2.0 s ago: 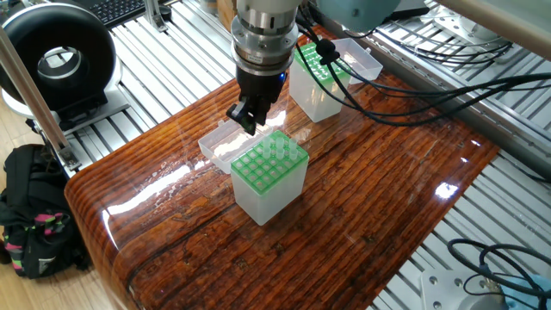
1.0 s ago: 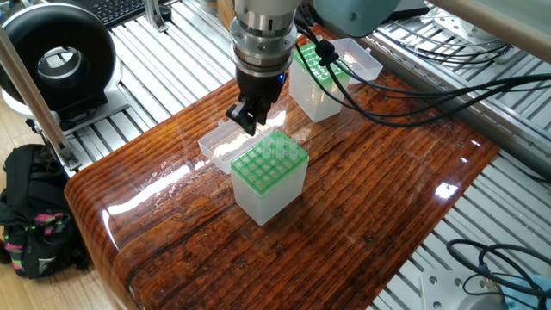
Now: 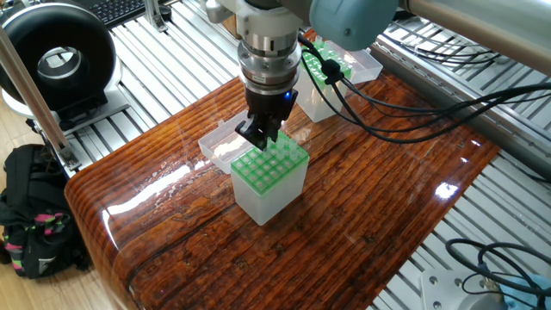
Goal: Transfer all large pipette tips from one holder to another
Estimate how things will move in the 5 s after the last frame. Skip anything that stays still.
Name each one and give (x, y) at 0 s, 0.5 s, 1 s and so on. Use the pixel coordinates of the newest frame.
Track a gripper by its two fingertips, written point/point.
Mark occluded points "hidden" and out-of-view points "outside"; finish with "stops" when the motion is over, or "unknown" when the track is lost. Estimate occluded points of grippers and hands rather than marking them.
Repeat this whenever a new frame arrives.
translucent tip holder with green rack: (262, 171) (262, 171) (262, 171) (262, 171) (262, 171) (262, 171) (262, 171) (270, 163) stops
large clear pipette tip: (266, 164) (266, 164) (266, 164) (267, 160) (267, 152) (267, 152) (267, 152) (272, 129) (273, 125) stops
gripper: (260, 149)/(271, 139) (261, 148)/(269, 140) (262, 146)/(267, 141) (263, 141)/(268, 137) (265, 122)/(270, 118) (276, 97)/(281, 93) (274, 92)/(279, 87) (274, 95)/(279, 90) (268, 102)/(272, 98) (273, 104)/(276, 101) (272, 105)/(276, 102)

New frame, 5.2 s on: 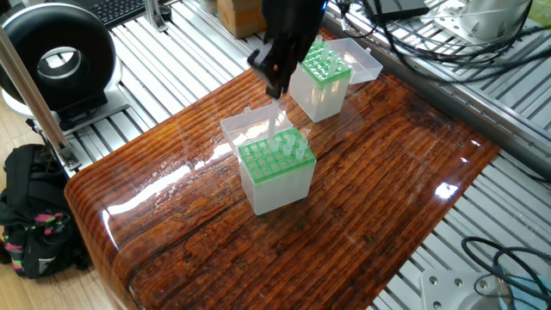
large clear pipette tip: (272, 125) (272, 125) (272, 125) (291, 77) (305, 48) (313, 35) (313, 35) (313, 35) (313, 28) (313, 12) (317, 14)
gripper: (273, 98)/(277, 95) (279, 76)/(282, 73) (285, 66)/(287, 65) (296, 43)/(296, 43) (315, 7)/(316, 6) (326, 2)/(326, 2) outside outside outside stops

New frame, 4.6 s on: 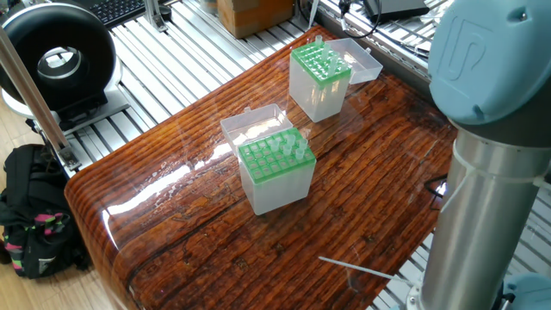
large clear pipette tip: (313, 12) (318, 15) (320, 15) (320, 15) (320, 20) stops
gripper: outside outside outside outside outside outside outside outside stops

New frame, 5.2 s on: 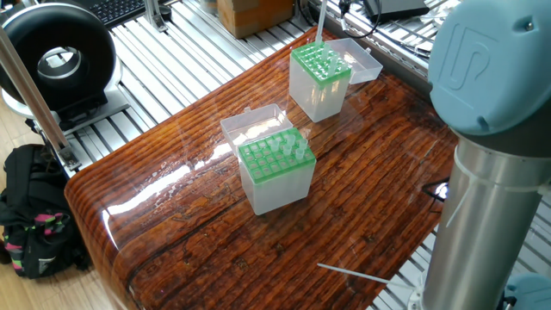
large clear pipette tip: (321, 23) (320, 29) (316, 58) stops
gripper: (320, 2)/outside (319, 2)/outside outside (305, 3)/outside (301, 25)/(305, 21) (313, 33)/(317, 25) (310, 40)/(313, 31) (282, 74)/(286, 65) (254, 101)/(261, 92) (252, 131)/(260, 122) (266, 140)/(273, 131)

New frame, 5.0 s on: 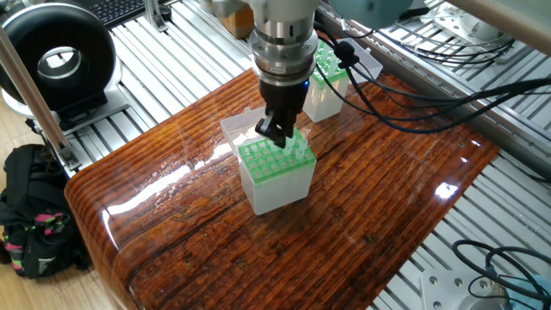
gripper: (277, 145)/(285, 134) (268, 154)/(277, 141) (263, 153)/(272, 140) (265, 148)/(274, 135) (267, 147)/(275, 135) (267, 149)/(275, 137) (269, 152)/(276, 141) (269, 153)/(275, 143) (272, 150)/(274, 146) (275, 145)/(275, 145) (275, 131)/(276, 130)

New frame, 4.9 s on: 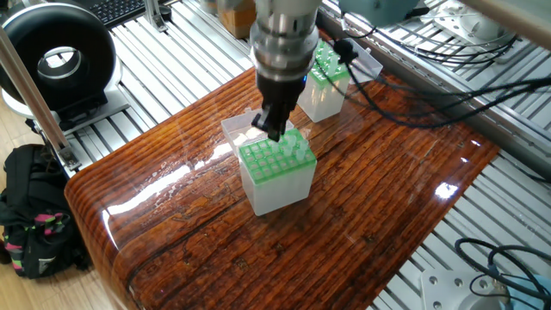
large clear pipette tip: (275, 157) (276, 135) (276, 131) (276, 131) (276, 131) (280, 125) (296, 96) (311, 77) (313, 76) (313, 76) (311, 51)
gripper: (275, 137)/(275, 136) (277, 109)/(279, 107) (284, 99)/(285, 97) (286, 96)/(287, 95) (290, 98)/(291, 97) (295, 91)/(296, 90) (304, 64)/(305, 63) (315, 52)/(316, 51) (320, 41)/(321, 40) (314, 17)/(314, 17) (319, 9)/(319, 9)

